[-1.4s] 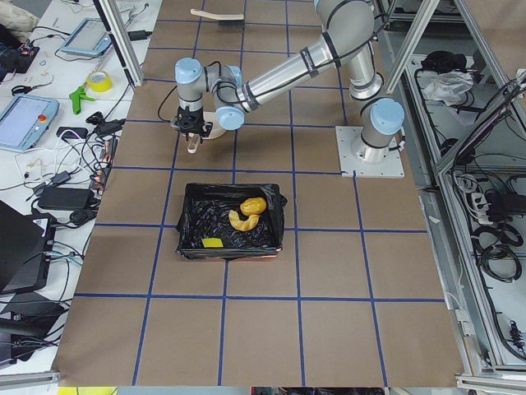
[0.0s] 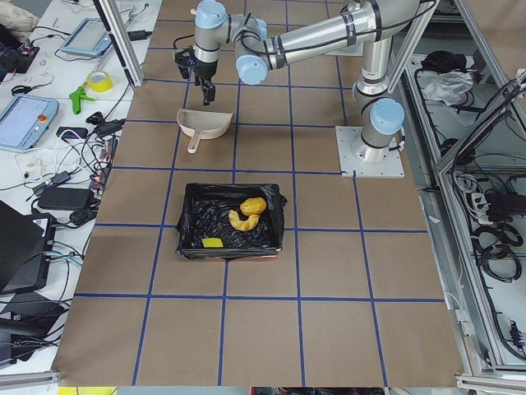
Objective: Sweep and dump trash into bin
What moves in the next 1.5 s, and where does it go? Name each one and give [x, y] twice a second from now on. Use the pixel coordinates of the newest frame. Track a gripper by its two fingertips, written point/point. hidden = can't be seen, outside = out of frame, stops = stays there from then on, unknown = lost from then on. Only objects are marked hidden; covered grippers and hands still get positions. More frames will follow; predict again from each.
robot's left gripper: [205, 105]/[196, 87] [213, 100]/[209, 82] [226, 93]/[223, 76] [238, 84]/[237, 67]

